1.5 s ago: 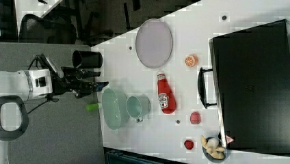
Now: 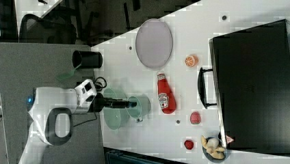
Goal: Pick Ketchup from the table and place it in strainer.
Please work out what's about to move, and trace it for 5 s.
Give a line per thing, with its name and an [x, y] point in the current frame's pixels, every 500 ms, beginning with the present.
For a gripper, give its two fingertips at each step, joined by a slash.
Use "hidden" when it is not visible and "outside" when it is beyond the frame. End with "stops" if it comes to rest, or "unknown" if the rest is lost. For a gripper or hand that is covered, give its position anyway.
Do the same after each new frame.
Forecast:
red ketchup bottle: [166, 94] [166, 94] [166, 94] [167, 94] [164, 94] [142, 95] [118, 97] [97, 103] [104, 107] [111, 111] [116, 113]
robot gripper: [136, 104]/[126, 102] [150, 101]/[139, 100] [163, 98]/[152, 97] [171, 97]/[161, 97] [171, 99]/[162, 98] [149, 100]/[141, 100] [124, 104]/[117, 103] [102, 109]/[96, 108] [107, 113]/[102, 111] [113, 116]/[108, 115] [113, 114]/[108, 111]

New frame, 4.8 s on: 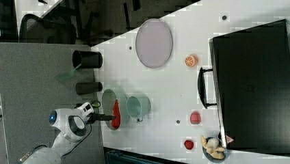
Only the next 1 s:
robot gripper: [116, 118]/[112, 116] [108, 107]/[102, 102] [101, 97]/[94, 89]

